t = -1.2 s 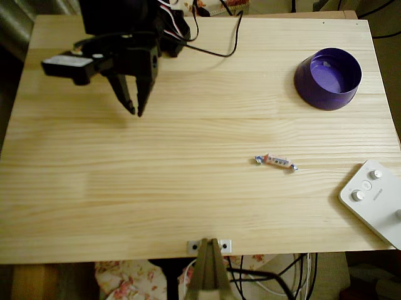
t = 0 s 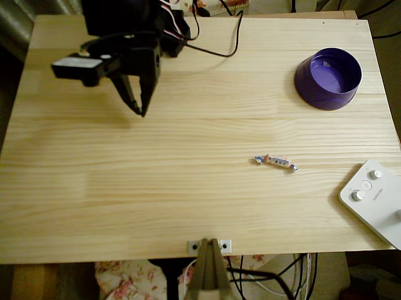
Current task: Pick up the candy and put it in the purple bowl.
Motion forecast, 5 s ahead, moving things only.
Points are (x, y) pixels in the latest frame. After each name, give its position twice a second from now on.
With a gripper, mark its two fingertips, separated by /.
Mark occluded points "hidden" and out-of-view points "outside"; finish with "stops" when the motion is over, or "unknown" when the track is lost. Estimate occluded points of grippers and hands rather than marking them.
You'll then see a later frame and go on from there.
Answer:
gripper: (143, 116)/(142, 116) (146, 116)/(146, 116) (146, 116)/(146, 116) (149, 115)/(149, 115) (156, 106)/(156, 106) (166, 100)/(166, 100) (202, 117)/(202, 117) (242, 137)/(242, 137) (276, 145)/(274, 152) (276, 150)/(272, 162) (280, 156)/(277, 162)

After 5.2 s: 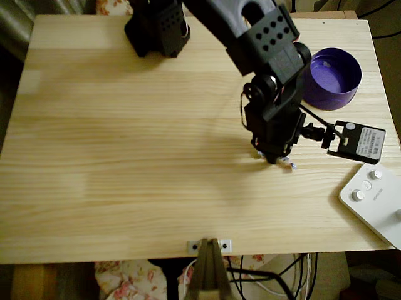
wrapped candy: (276, 159) (271, 129) (296, 51) (325, 53) (338, 54) (335, 75) (334, 80) stops
gripper: (280, 156)/(277, 162) (275, 131)/(272, 137) (294, 52)/(294, 59) (326, 51)/(327, 57) (339, 50)/(340, 57) (338, 60)/(339, 64) (272, 97)/(272, 98) (158, 117)/(157, 118) (141, 111)/(141, 111) (145, 113)/(145, 113) (145, 113)/(145, 113)

